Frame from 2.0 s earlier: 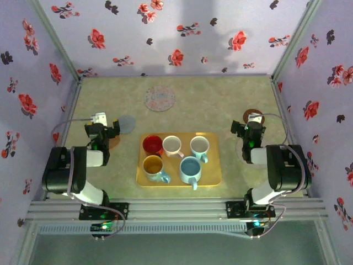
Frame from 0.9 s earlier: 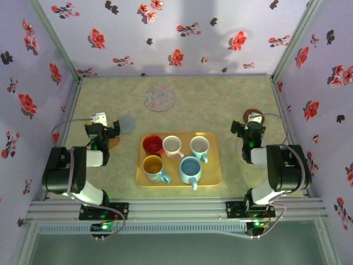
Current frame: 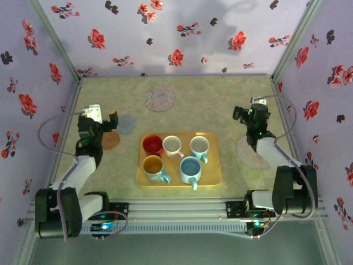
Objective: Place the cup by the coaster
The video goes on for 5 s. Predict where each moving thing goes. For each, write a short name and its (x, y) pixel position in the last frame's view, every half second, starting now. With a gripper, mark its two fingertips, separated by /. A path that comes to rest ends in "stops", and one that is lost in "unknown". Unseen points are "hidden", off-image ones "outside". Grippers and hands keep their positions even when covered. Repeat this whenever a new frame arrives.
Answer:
dark brown wooden coaster: hidden (254, 118) (254, 118) (254, 118) (242, 116) (227, 115) (217, 114) (212, 113) stops
robot's left gripper: (90, 113)/(111, 111) (105, 105)/(126, 109) (128, 105)/(147, 113) (132, 105)/(150, 113) (132, 104)/(150, 112) (131, 104)/(150, 112) (131, 105)/(149, 112) (132, 105)/(150, 112) (132, 101)/(151, 106) (135, 89)/(154, 92) (142, 96)/(161, 100)
robot's right gripper: (240, 108)/(260, 112) (239, 104)/(257, 107) (250, 111)/(258, 113) (255, 117)/(255, 117) (249, 118)/(249, 118) (229, 116)/(229, 116) (211, 113)/(212, 113) (208, 113)/(208, 113) (207, 111)/(210, 111) (210, 98)/(220, 99) (209, 108)/(228, 109)

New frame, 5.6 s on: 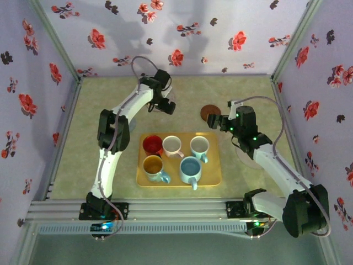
floral patterned coaster: (160, 98) (160, 98) (159, 98) (158, 98) (159, 98) (160, 100) (167, 106) (173, 111) (176, 113) stops
robot's left gripper: (153, 104)/(169, 111) (156, 106)/(171, 114) (157, 107)/(170, 114) (158, 108)/(166, 111) (158, 108)/(160, 108) (161, 109)/(162, 109) (171, 116)/(172, 116) (176, 120)/(176, 120) (179, 124)/(180, 124) (180, 123)/(181, 123) (183, 121)/(184, 121)

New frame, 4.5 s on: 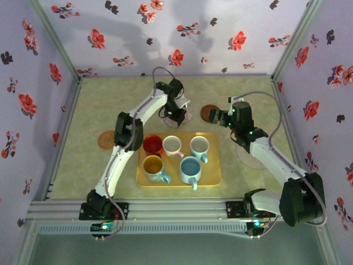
large pale pink coaster: (255, 151) (255, 151) (255, 151) (255, 151) (255, 151) (255, 151) (255, 151) (255, 151) (256, 151) (256, 150) (254, 143)
robot's left gripper: (180, 123)/(181, 123) (183, 121)/(184, 121) (184, 121)/(184, 121) (181, 122)/(187, 123) (176, 114)/(187, 117) (171, 96)/(186, 103) (168, 98)/(181, 108) (169, 109)/(179, 123) (172, 111)/(181, 126) stops
robot's right gripper: (214, 111)/(233, 113) (214, 112)/(233, 113) (214, 113)/(233, 114) (214, 113)/(233, 115) (215, 113)/(235, 115) (226, 109)/(245, 112) (239, 130)/(256, 135) (235, 141)/(249, 145) (237, 144)/(245, 146) (241, 145)/(244, 145) (242, 133)/(242, 133)

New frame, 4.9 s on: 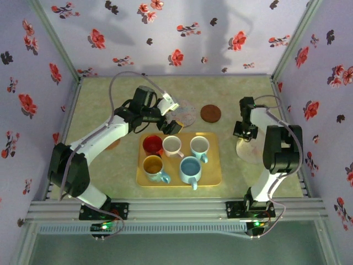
large pale pink coaster: (255, 146) (249, 130) (247, 121) (245, 116) stops
robot's left gripper: (174, 110)/(183, 125) (174, 110)/(183, 125) (175, 112)/(184, 126) (175, 111)/(184, 125) (175, 110)/(185, 125) (175, 108)/(185, 122) (170, 98)/(183, 111) (152, 94)/(170, 103) (134, 102)/(155, 106) (123, 116)/(142, 115) (122, 119)/(123, 118)
robot's right gripper: (242, 138)/(243, 138) (239, 121)/(239, 121) (238, 112)/(238, 112) (234, 109)/(234, 109) (231, 108)/(235, 109) (226, 105)/(238, 109) (227, 98)/(244, 104) (217, 102)/(236, 104) (203, 112)/(221, 107) (187, 122)/(203, 114) (178, 125)/(193, 116)

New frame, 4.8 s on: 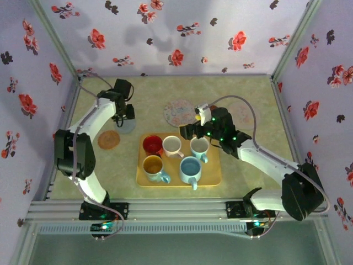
blue-grey coaster: (125, 124) (125, 124) (135, 120) (144, 115) (148, 113) stops
tan wooden coaster: (109, 140) (109, 140) (109, 140) (109, 140) (109, 140) (109, 140) (109, 140) (109, 140) (109, 140) (109, 137) (113, 129)
robot's left gripper: (121, 117)/(129, 116) (122, 124)/(123, 123) (125, 121)/(126, 121) (139, 114)/(139, 114) (148, 114)/(148, 114) (147, 114)/(149, 114) (139, 96)/(139, 96) (118, 124)/(118, 124) (108, 142)/(108, 142) (108, 141)/(108, 141) (112, 129)/(112, 129)
robot's right gripper: (181, 126)/(195, 118) (176, 123)/(191, 114) (176, 122)/(190, 113) (177, 121)/(192, 113) (178, 120)/(193, 112) (179, 119)/(194, 110) (180, 119)/(195, 109) (178, 129)/(191, 116) (171, 135)/(182, 122) (168, 133)/(180, 121) (168, 130)/(181, 118)

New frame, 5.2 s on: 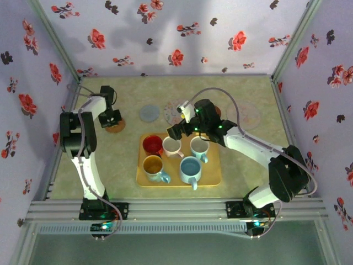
tan wooden coaster: (115, 124) (120, 118) (121, 117) stops
robot's left gripper: (114, 125)/(114, 125) (120, 119)/(120, 119) (122, 116)/(122, 116) (122, 117)/(125, 116) (120, 104)/(127, 102) (125, 125)/(129, 124) (132, 159)/(133, 159) (139, 168)/(140, 168) (142, 169)/(142, 169) (142, 165)/(142, 165) (141, 158)/(141, 158)
robot's right gripper: (168, 129)/(181, 117) (169, 126)/(183, 115) (169, 126)/(183, 115) (169, 126)/(183, 115) (169, 126)/(182, 114) (177, 137)/(183, 129) (178, 158)/(178, 158) (177, 166)/(177, 166) (170, 170)/(170, 169) (168, 173)/(169, 173) (169, 173)/(169, 173)

